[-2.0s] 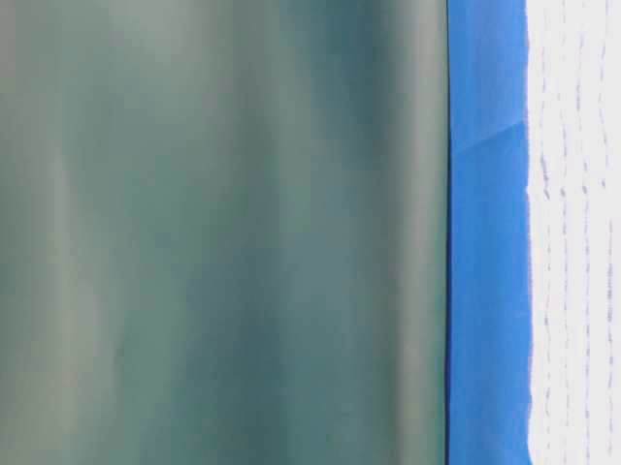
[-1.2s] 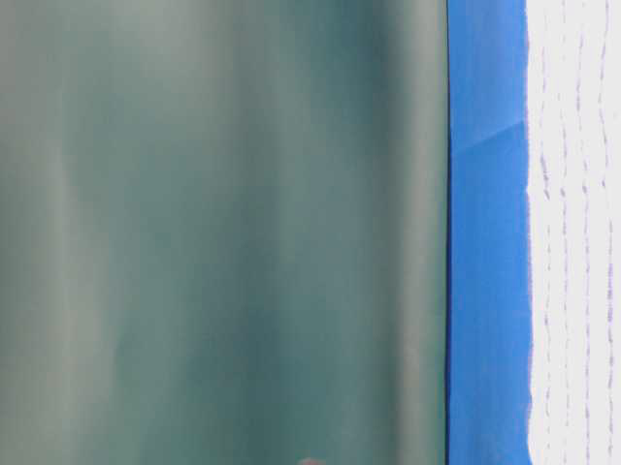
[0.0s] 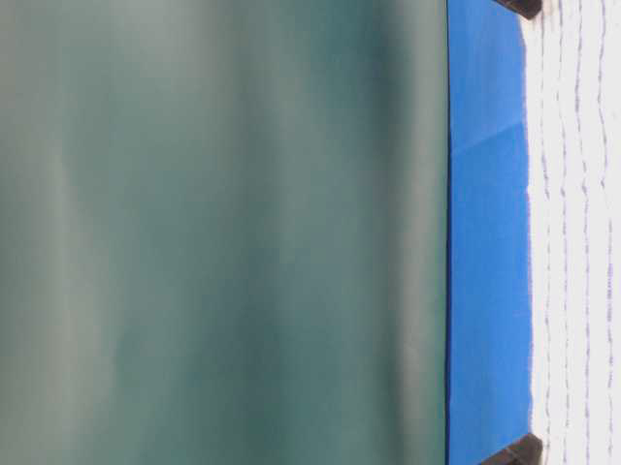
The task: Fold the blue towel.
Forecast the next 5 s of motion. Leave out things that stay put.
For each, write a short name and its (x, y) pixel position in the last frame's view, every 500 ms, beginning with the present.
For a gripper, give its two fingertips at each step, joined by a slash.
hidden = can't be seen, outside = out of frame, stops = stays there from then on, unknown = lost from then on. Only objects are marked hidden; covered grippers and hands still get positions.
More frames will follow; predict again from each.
white towel with blue stripes: (578, 232) (577, 232) (572, 234) (570, 237) (568, 240) (573, 231) (590, 202) (607, 173) (617, 155) stops
left gripper: (540, 443)/(533, 436) (537, 438)/(531, 432) (498, 435)/(491, 428) outside outside outside outside outside outside outside outside
right gripper: (532, 17)/(540, 10) (526, 15)/(534, 9) (497, 21)/(506, 14) outside outside outside outside outside outside outside outside

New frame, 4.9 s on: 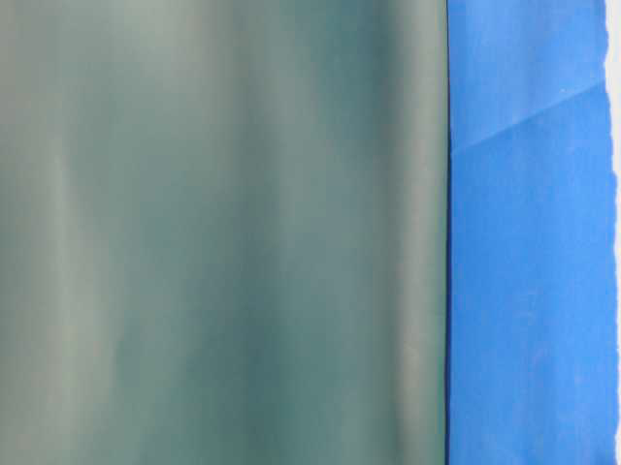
white towel with blue stripes: (616, 155) (600, 179) (560, 242) (537, 249) (522, 231) (523, 138) (514, 89) (511, 80) (542, 159) (553, 197) (558, 216)
left gripper: outside outside outside (406, 404)/(397, 396) (405, 295)/(395, 288) (415, 118)/(404, 110) (415, 40)/(403, 36) (432, 21)/(419, 20) (525, 120)/(509, 114) (587, 178)/(569, 169) (578, 229)/(556, 219)
right gripper: outside outside outside (439, 21)/(447, 14) (393, 97)/(401, 89) (354, 151)/(362, 144) (352, 148)/(360, 141) (364, 148)/(371, 141) (396, 208)/(404, 201) (422, 237)/(430, 229) (427, 248)/(435, 240)

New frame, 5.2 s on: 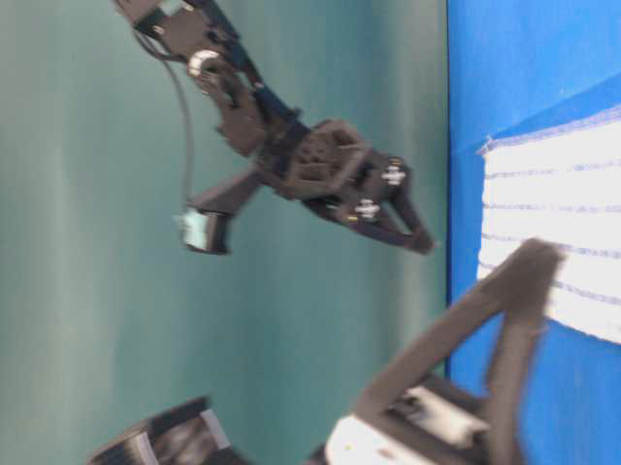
white towel with blue stripes: (561, 226) (561, 226) (561, 226) (561, 226) (561, 226) (560, 225) (558, 224) (553, 223) (545, 222) (546, 221) (578, 219)
left gripper: (562, 253)/(539, 242) (358, 298)/(341, 290) (342, 307)/(329, 300) (405, 290)/(392, 285) (459, 274)/(447, 270) (483, 270)/(474, 265) (491, 271)/(485, 267) (486, 273)/(480, 268) (472, 277)/(464, 273) (480, 293)/(471, 287) (560, 309)/(549, 302)
right gripper: (425, 253)/(434, 245) (345, 172)/(353, 163) (322, 99)/(332, 91) (393, 136)/(404, 129) (460, 164)/(470, 156) (487, 167)/(495, 159) (489, 166)/(495, 159) (478, 167)/(485, 160) (467, 165)/(475, 157) (480, 153)/(490, 143) (559, 130)/(570, 117)

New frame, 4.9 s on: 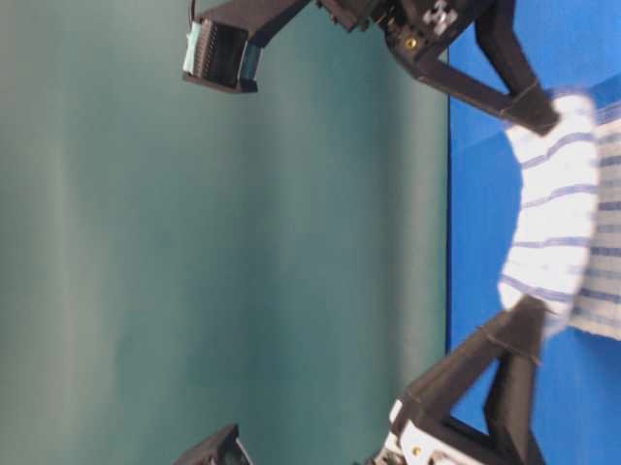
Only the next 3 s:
white towel with blue stripes: (572, 219) (599, 219) stops
left gripper: (544, 304)/(533, 297) (619, 330)/(615, 322) (619, 347)/(619, 339) (619, 373)/(619, 358) (403, 462)/(382, 455) outside outside
right gripper: (545, 134)/(558, 121) (614, 113)/(619, 102) (619, 105)/(619, 93) (619, 114)/(619, 83) (422, 61)/(445, 13) outside outside

